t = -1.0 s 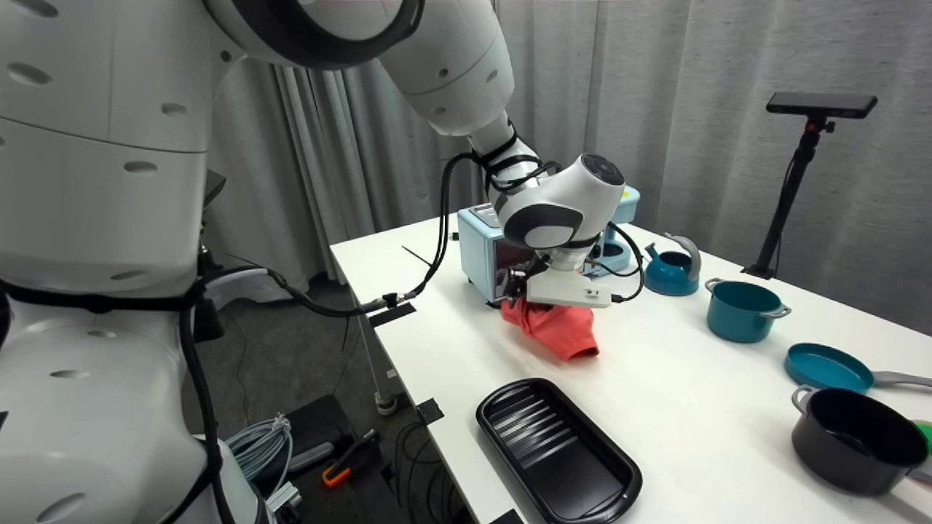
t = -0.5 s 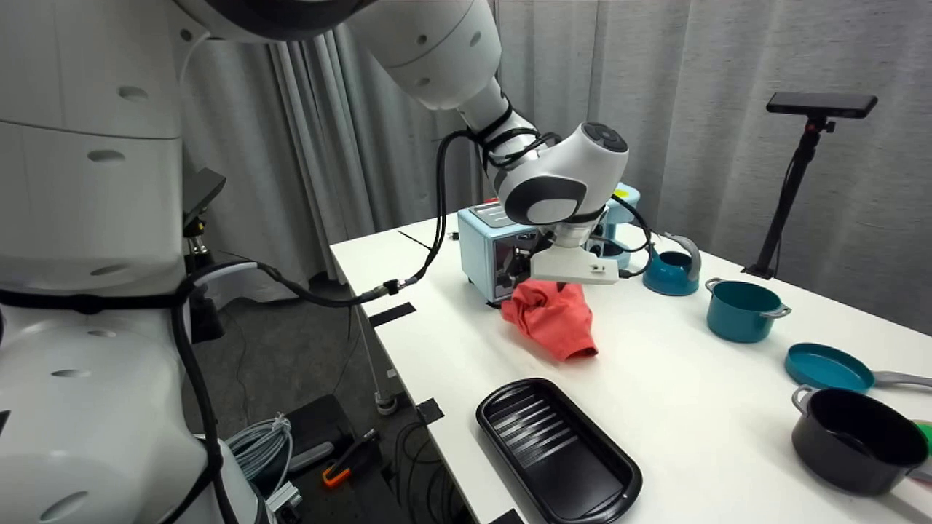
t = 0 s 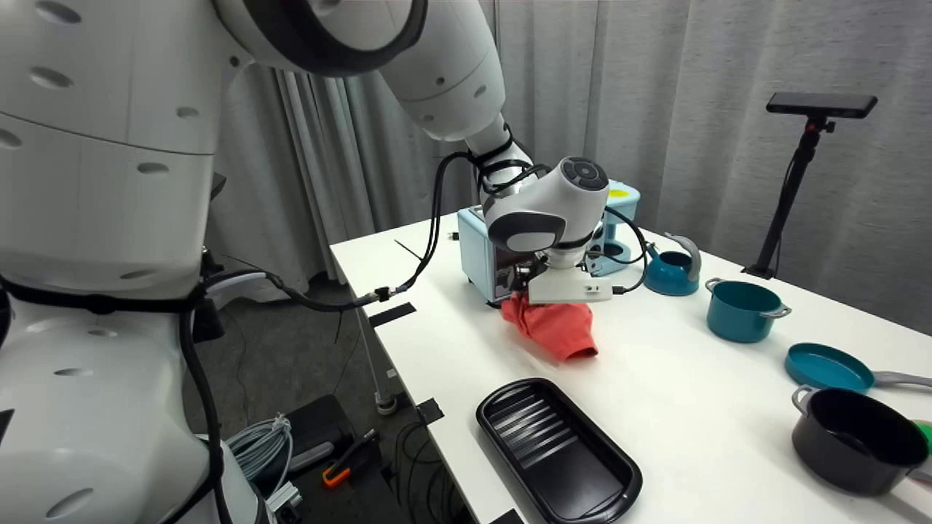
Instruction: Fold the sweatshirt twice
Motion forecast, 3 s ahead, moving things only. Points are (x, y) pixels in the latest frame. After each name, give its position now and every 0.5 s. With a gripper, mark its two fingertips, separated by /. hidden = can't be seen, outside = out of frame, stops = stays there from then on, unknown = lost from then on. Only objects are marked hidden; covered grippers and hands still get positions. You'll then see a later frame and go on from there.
red sweatshirt: (552, 319) (560, 324) (626, 346) (678, 369) stops
gripper: (562, 295)/(522, 296) (576, 328)/(536, 330) (648, 349)/(603, 352) (699, 381)/(645, 378) (684, 342)/(630, 337) (694, 294)/(637, 293) (697, 294)/(637, 292)

